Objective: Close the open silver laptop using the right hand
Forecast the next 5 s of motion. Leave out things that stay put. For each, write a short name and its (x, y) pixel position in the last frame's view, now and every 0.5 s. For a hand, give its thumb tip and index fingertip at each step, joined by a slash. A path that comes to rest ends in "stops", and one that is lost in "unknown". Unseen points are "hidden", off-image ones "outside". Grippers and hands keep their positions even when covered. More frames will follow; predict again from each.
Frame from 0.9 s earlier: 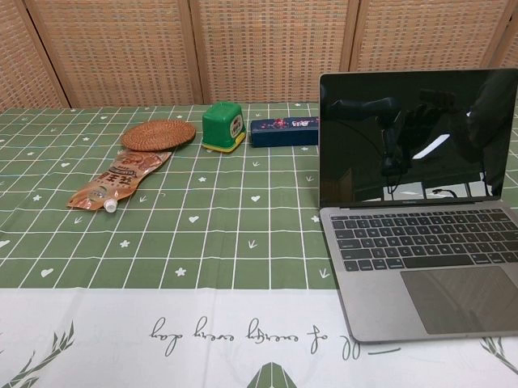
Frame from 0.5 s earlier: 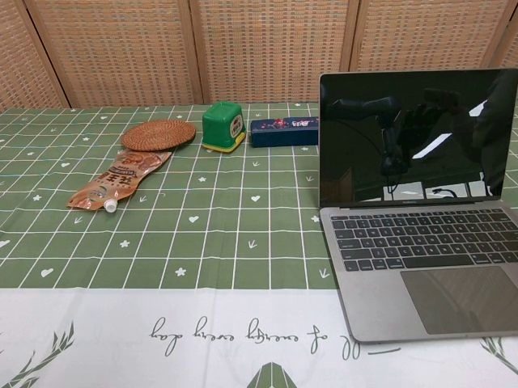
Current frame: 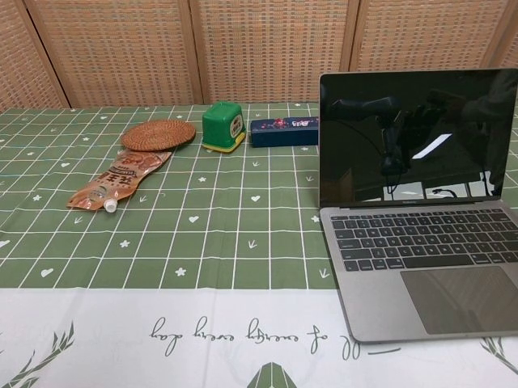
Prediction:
silver laptop: (430, 208) (430, 208) (430, 208) (430, 208) (430, 208) (430, 209) (431, 212) (433, 216) (436, 223) (438, 234) (441, 255)
right robot hand: outside (516, 67)/(474, 19) (480, 54)/(441, 27) (449, 51)/(413, 45) (451, 58)/(426, 71) (450, 56)/(433, 70) (451, 56)/(440, 72) (466, 60)/(457, 80) (491, 70)/(483, 96) (513, 93)/(510, 116) (516, 129)/(516, 145)

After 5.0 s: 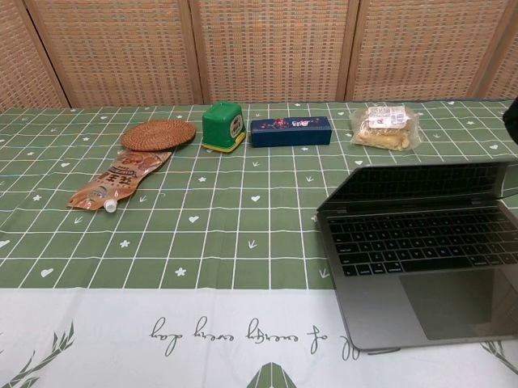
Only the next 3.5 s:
silver laptop: (441, 255) (440, 273) (442, 273) (442, 273) (440, 273) stops
right robot hand: (516, 129)/(516, 145) (516, 167)/(516, 191) (515, 198)/(516, 222) (510, 229)/(516, 255) (504, 245)/(514, 273) (499, 259)/(512, 288) (499, 258)/(512, 289) (512, 235)/(448, 134)

